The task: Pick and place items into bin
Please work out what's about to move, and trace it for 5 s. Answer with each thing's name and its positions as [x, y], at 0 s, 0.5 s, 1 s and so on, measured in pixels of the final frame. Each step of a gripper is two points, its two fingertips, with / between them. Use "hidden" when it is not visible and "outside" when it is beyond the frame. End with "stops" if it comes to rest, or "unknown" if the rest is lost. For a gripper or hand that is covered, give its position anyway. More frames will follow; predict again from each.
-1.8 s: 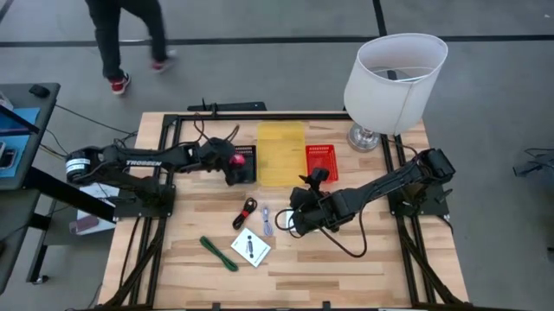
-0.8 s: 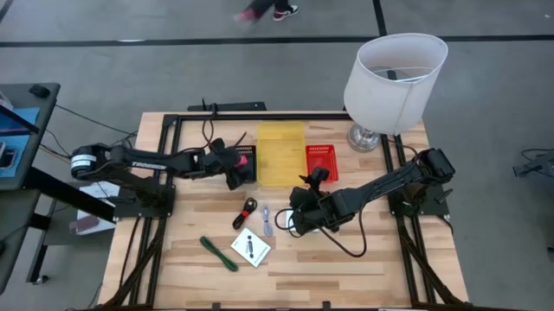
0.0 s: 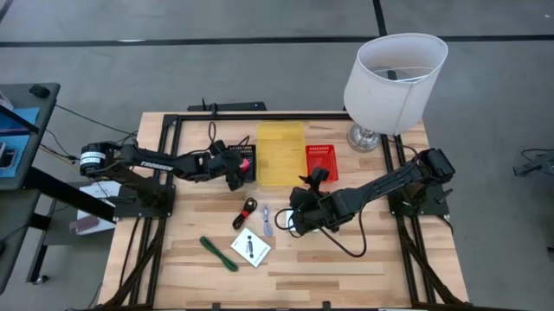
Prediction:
robot's left gripper: [237, 157]/[242, 168] [236, 155]/[242, 167] [224, 159]/[229, 171] [222, 167]/[226, 180] [224, 173]/[227, 186] stops
robot's right gripper: [294, 189]/[299, 177] [294, 190]/[300, 179] [306, 198]/[315, 188] [318, 204]/[329, 196] [332, 211]/[343, 204] [332, 216]/[342, 209] [327, 213]/[338, 206] [329, 215]/[339, 209] [326, 213]/[335, 207] [330, 211]/[333, 209] [332, 209]/[334, 207]

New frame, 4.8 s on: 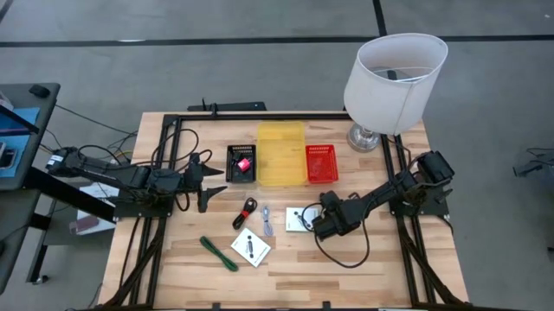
robot's left gripper: [224, 173]/[227, 187] [224, 173]/[227, 187] [224, 173]/[227, 187] [224, 173]/[227, 187] [224, 173]/[227, 187] [224, 173]/[227, 187] [223, 174]/[226, 188] [224, 179]/[225, 193] [224, 193]/[223, 206] [233, 194]/[235, 206] [237, 195]/[242, 206]
robot's right gripper: [332, 210]/[334, 208] [329, 207]/[331, 206] [331, 197]/[333, 195] [329, 171]/[331, 169] [323, 159]/[325, 157] [321, 162]/[325, 158] [326, 166]/[330, 161] [328, 178]/[332, 172] [330, 198]/[334, 192] [336, 203]/[341, 197] [343, 205]/[349, 200]

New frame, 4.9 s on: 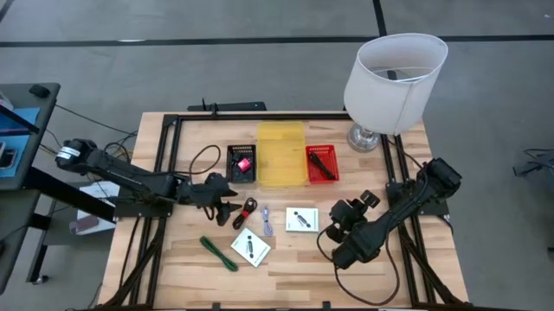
black cable with red strap: [245, 213] [245, 213] [246, 213] [247, 213] [253, 211] [261, 207] [271, 199] [280, 176] [282, 161] [279, 168] [275, 175]
robot's left gripper: [237, 195]/[241, 206] [239, 200]/[244, 210] [242, 208]/[247, 218] [245, 211]/[250, 222] [248, 215]/[249, 218] [251, 212]/[251, 214] [269, 200]/[269, 202] [277, 175]/[277, 176] [277, 162]/[277, 163] [275, 169]/[275, 171] [270, 174]/[270, 176]
robot's right gripper: [342, 205]/[347, 200] [344, 208]/[349, 203] [344, 212]/[349, 207] [343, 212]/[348, 207] [343, 212]/[348, 207] [343, 213]/[347, 208] [342, 213]/[347, 208] [343, 213]/[347, 208] [338, 210]/[343, 204] [319, 180]/[323, 175] [314, 175]/[319, 170]

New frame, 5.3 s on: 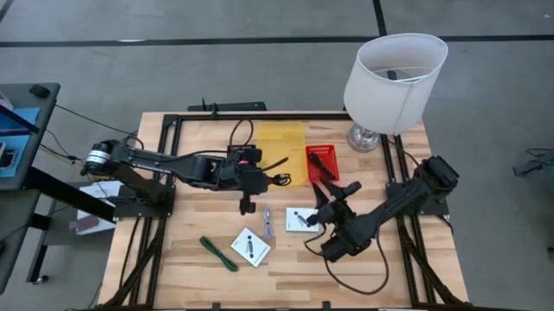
black cable with red strap: [274, 180] [274, 183] [274, 190] [274, 195] [273, 194] [273, 194] [274, 192] [290, 179] [305, 166] [320, 154] [320, 157]
robot's left gripper: [269, 180]/[269, 182] [270, 183]/[270, 185] [270, 190]/[270, 192] [270, 196]/[269, 198] [270, 196]/[269, 198] [270, 196]/[270, 198] [271, 192]/[270, 196] [272, 185]/[271, 196] [258, 190]/[258, 202] [256, 195]/[256, 208] [256, 196]/[256, 209]
robot's right gripper: [313, 183]/[319, 178] [307, 191]/[316, 182] [299, 200]/[305, 189] [287, 202]/[289, 191] [281, 199]/[283, 188] [280, 193]/[280, 188] [282, 190]/[282, 189] [289, 188]/[289, 188] [316, 166]/[316, 166] [330, 153]/[330, 153] [329, 156]/[330, 154]

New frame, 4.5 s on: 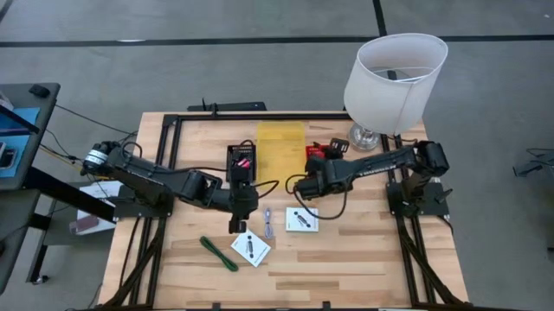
robot's left gripper: [256, 195]/[256, 208] [256, 196]/[256, 209] [256, 196]/[256, 209] [254, 190]/[255, 203] [232, 171]/[235, 185] [211, 202]/[207, 214] [209, 214]/[207, 225] [209, 227]/[205, 237] [209, 236]/[205, 246] [207, 240]/[203, 250] [206, 244]/[202, 254]
robot's right gripper: [330, 153]/[330, 153] [329, 156]/[330, 154] [329, 156]/[329, 154] [327, 156]/[329, 154] [321, 176]/[323, 174] [322, 199]/[324, 196] [324, 202]/[326, 200] stops

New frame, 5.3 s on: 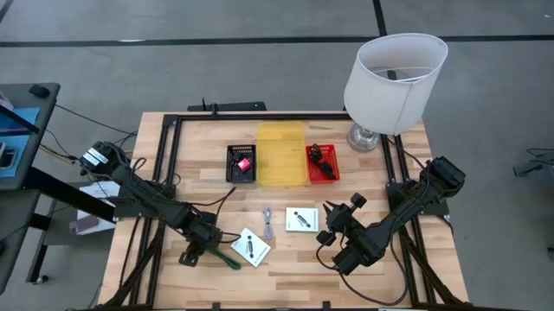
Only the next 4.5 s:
green bundled cable: [220, 254] [222, 252] [222, 257] [233, 251] [250, 222] [256, 210] stops
robot's left gripper: [205, 245]/[203, 252] [205, 248]/[205, 248] [204, 256]/[204, 256] [217, 243]/[217, 243] [232, 210]/[232, 210] [236, 198]/[236, 198] [239, 198]/[239, 198] stops
robot's right gripper: [324, 204]/[326, 201] [323, 204]/[325, 202] [323, 204]/[325, 201] [319, 193]/[322, 191] [308, 192]/[317, 182] [286, 220]/[291, 205] [276, 223]/[279, 207] [270, 229]/[271, 213] [268, 223]/[269, 208] [268, 215]/[268, 213]

